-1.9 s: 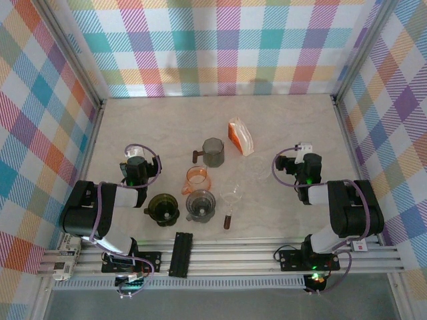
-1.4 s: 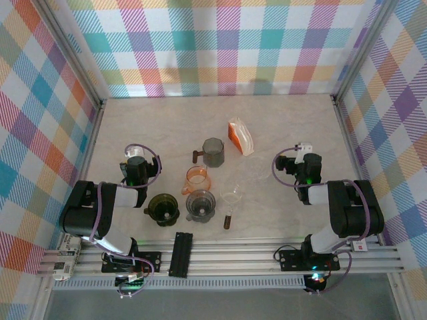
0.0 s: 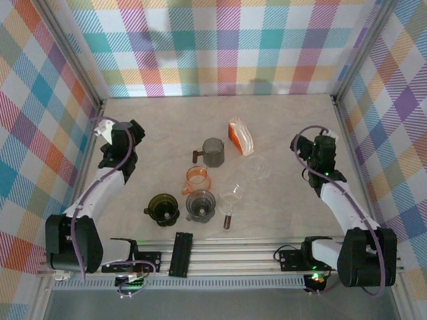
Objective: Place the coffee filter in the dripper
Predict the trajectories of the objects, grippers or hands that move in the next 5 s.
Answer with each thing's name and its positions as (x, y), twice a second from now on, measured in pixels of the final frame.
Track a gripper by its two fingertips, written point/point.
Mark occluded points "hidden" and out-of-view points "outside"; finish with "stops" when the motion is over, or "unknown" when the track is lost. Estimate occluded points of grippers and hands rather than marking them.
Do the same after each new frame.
grey transparent dripper: (201, 205) (201, 205) (201, 205) (201, 205) (201, 205) (201, 205) (204, 201) (204, 194) (206, 188) (212, 189) (218, 191)
clear glass carafe with wooden handle: (230, 202) (230, 202) (230, 202) (230, 202) (230, 202) (230, 202) (230, 202) (230, 202) (229, 203) (223, 205) (216, 207)
robot's left gripper: (111, 143)/(130, 126) (154, 157)/(169, 144) (182, 189)/(194, 187) (188, 200)/(196, 200) (185, 199)/(195, 199) (187, 200)/(192, 200) (192, 198)/(192, 198) (191, 185)/(192, 185) (191, 184)/(192, 184) (196, 184)/(197, 184) (206, 186)/(206, 186)
robot's right gripper: (300, 139)/(321, 150) (276, 151)/(297, 160) (254, 171)/(277, 173) (255, 175)/(278, 177) (256, 177)/(278, 179) (256, 177)/(279, 178) (257, 180)/(279, 182) (254, 196)/(270, 197) (250, 193)/(266, 194) (238, 197)/(254, 195) (244, 192)/(263, 190)

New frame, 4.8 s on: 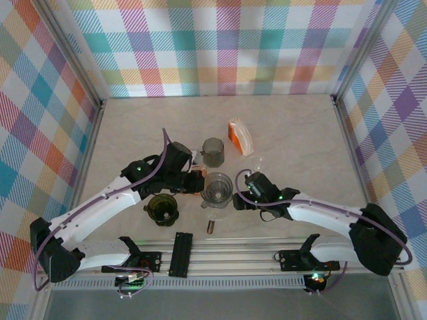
orange pack of coffee filters: (240, 137) (240, 137) (240, 137) (240, 137) (240, 137) (240, 137) (240, 137) (241, 137) (241, 137) (257, 136) (266, 137)
white paper coffee filter: (243, 136) (243, 136) (243, 136) (243, 136) (243, 136) (243, 136) (243, 136) (243, 136) (244, 136) (258, 136) (267, 136)
robot's left gripper: (203, 185)/(203, 185) (205, 185)/(205, 185) (202, 186)/(202, 186) (199, 186)/(211, 186) (187, 171)/(207, 170) (177, 174)/(200, 173) (180, 175)/(203, 175) (181, 174)/(204, 173) stops
robot's right gripper: (237, 199)/(254, 196) (254, 194)/(274, 192) (256, 196)/(278, 194) (256, 196)/(278, 195) (257, 184)/(279, 183) (242, 146)/(265, 144) (232, 139)/(253, 135) (231, 138)/(251, 133) (233, 137)/(251, 134) (251, 141)/(265, 140) (258, 137)/(277, 137)

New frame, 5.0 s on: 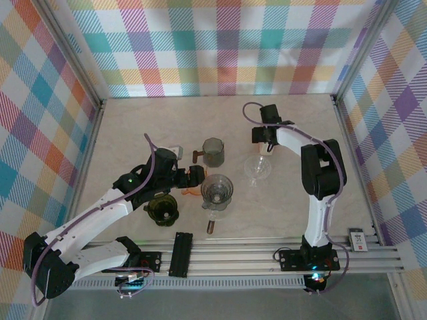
white paper coffee filter: (267, 136) (267, 136) (267, 136) (269, 135) (270, 135) (270, 135) (270, 135) (270, 135) (271, 133) (277, 130) (264, 151)
robot's right gripper: (258, 137)/(277, 137) (257, 127)/(280, 129) (257, 141)/(279, 141) (263, 141)/(285, 140) (263, 129)/(285, 131) (263, 130)/(272, 131) (264, 130)/(270, 131) (267, 131)/(268, 131) (269, 128)/(269, 128) (276, 126)/(276, 126) (272, 143)/(272, 143)

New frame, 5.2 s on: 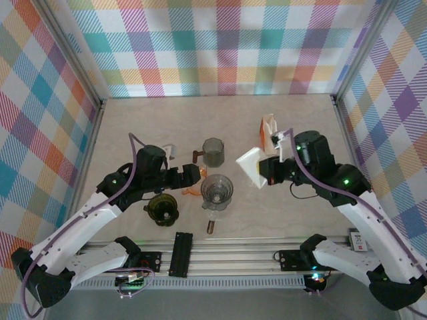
white paper coffee filter: (254, 167) (232, 185) (224, 184) (218, 186) stops
robot's left gripper: (177, 177)/(198, 173) (178, 181)/(197, 178) (179, 182)/(198, 179) (177, 181)/(197, 178) (176, 180)/(197, 177) (192, 180)/(208, 181) (192, 184)/(205, 185) stops
robot's right gripper: (257, 165)/(258, 165) (236, 183)/(236, 183) (220, 184)/(221, 184) (213, 189)/(215, 188) (211, 191)/(226, 182) (227, 190)/(246, 180) (227, 187)/(246, 179) (228, 181)/(245, 175) (220, 183)/(242, 174) (216, 190)/(237, 180) (217, 191)/(237, 182)

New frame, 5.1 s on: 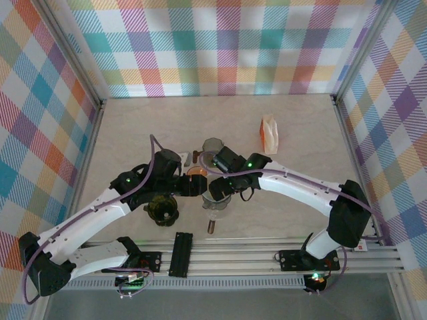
robot's left gripper: (191, 184)/(206, 185) (193, 185)/(204, 185) (193, 186)/(204, 186) (194, 186)/(204, 186) (194, 187)/(204, 187) (194, 187)/(204, 187) (194, 187)/(204, 187) (193, 184)/(206, 184) (177, 170)/(187, 167) (179, 177)/(188, 174) (181, 177)/(187, 175)
robot's right gripper: (216, 192)/(237, 182) (215, 192)/(235, 182) (216, 191)/(236, 182) (216, 191)/(237, 181) (217, 188)/(238, 178) (217, 190)/(238, 181) (219, 184)/(241, 175) (230, 175)/(253, 168) (244, 177)/(268, 172) (252, 186)/(276, 183) (254, 193)/(277, 190)

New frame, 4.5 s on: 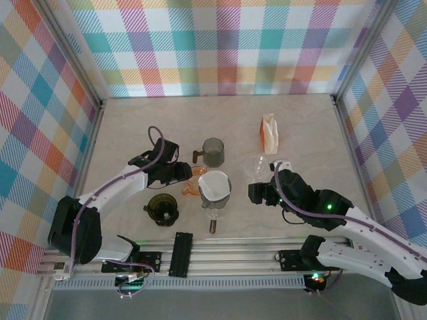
grey transparent dripper: (215, 191) (215, 191) (215, 191) (215, 191) (215, 191) (212, 188) (203, 174) (193, 158) (183, 144) (181, 140) (181, 140)
clear glass carafe with wooden handle: (215, 207) (215, 207) (215, 207) (215, 207) (215, 207) (212, 204) (202, 189) (192, 172) (182, 157) (180, 153) (180, 153)
white paper coffee filter: (214, 185) (214, 185) (214, 185) (214, 185) (214, 185) (211, 182) (203, 168) (193, 151) (183, 137) (181, 133) (180, 133)
orange glass pitcher: (197, 181) (193, 179) (191, 177) (188, 175) (181, 174) (175, 174) (166, 172) (161, 172) (160, 175) (169, 180) (180, 186)
robot's left gripper: (179, 177)/(188, 174) (181, 177)/(187, 175) (180, 178)/(182, 178) (173, 175)/(173, 175) (167, 176)/(168, 175) (161, 175)/(162, 175) (148, 173)/(149, 173) (145, 177)/(145, 177) (144, 179)/(144, 179) (146, 180)/(146, 180) (162, 186)/(162, 186)
robot's right gripper: (252, 186)/(276, 183) (254, 193)/(277, 190) (250, 206)/(272, 202) (237, 219)/(255, 214) (226, 216)/(241, 212) (222, 214)/(235, 210) (209, 202)/(223, 198) (197, 183)/(211, 182) (187, 171)/(200, 170) (188, 173)/(202, 172) (210, 182)/(224, 181)

